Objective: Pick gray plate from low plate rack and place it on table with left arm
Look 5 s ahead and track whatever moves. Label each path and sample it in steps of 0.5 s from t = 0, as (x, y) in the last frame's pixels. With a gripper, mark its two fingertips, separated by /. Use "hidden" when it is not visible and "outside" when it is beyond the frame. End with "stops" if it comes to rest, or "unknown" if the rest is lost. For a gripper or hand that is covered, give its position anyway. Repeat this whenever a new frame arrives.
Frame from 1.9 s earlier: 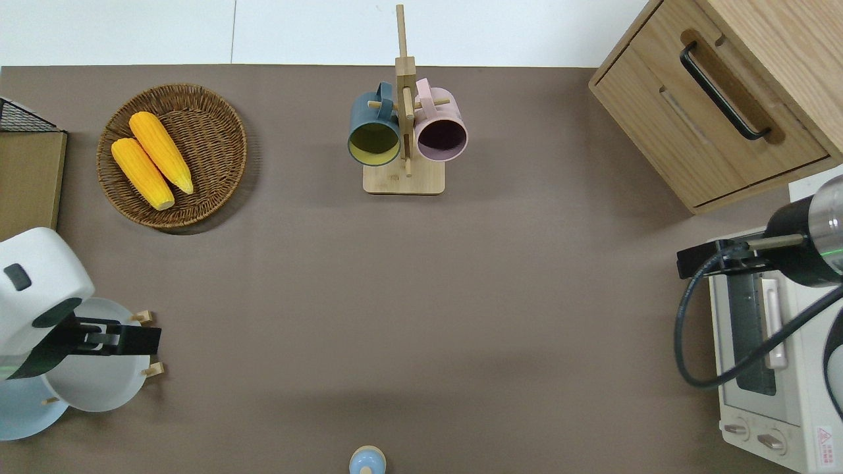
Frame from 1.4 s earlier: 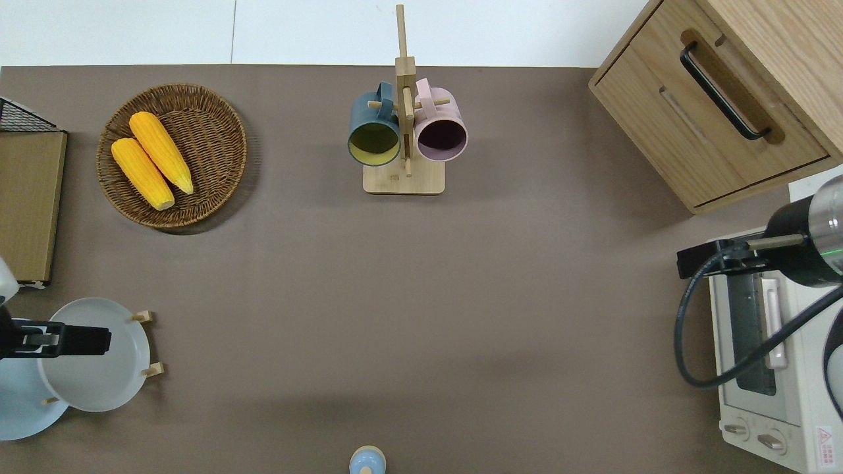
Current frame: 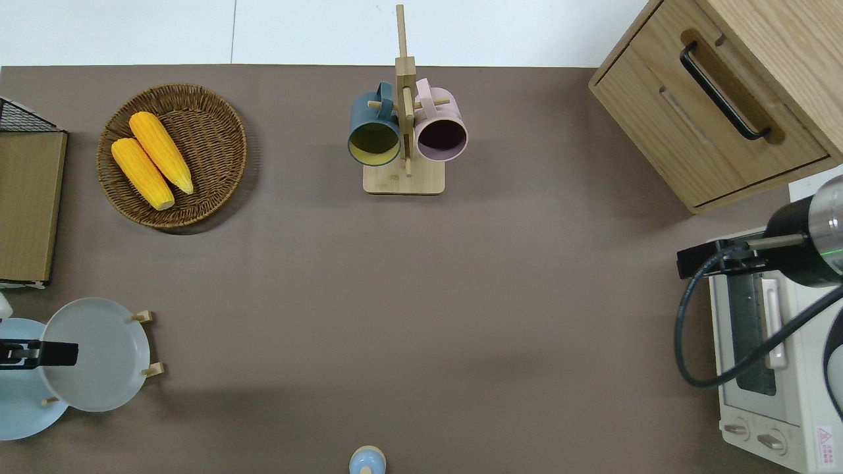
gray plate: (95, 354) (95, 354) (95, 354) (95, 354) (96, 353) (96, 353) (95, 353) (81, 353) (67, 356) (61, 362) (102, 368)
left gripper: (76, 354)/(74, 354) (92, 352)/(85, 354) (100, 350)/(92, 352) (103, 347)/(94, 350) (98, 345)/(92, 347) (94, 342)/(90, 345) (93, 342)/(90, 345) (80, 340)/(77, 343) (63, 340)/(61, 343) (53, 344)/(50, 347) (92, 352)/(89, 355)

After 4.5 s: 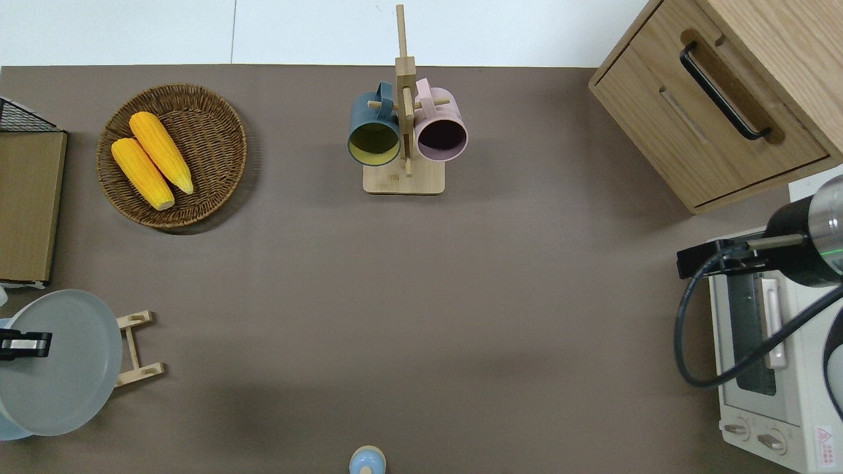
gray plate: (58, 362) (100, 368) (136, 370) (171, 374) (205, 367) (227, 354) (240, 348) (247, 345) (246, 343) (248, 341) (259, 337)
left gripper: (50, 344)/(47, 346) (89, 352)/(87, 354) (124, 354)/(121, 357) (160, 360)/(156, 361) (194, 354)/(190, 355) (217, 342)/(213, 343) (230, 336)/(226, 337) (238, 333)/(234, 335) (244, 330)/(233, 333) (247, 319)/(228, 324) (228, 298)/(218, 301)

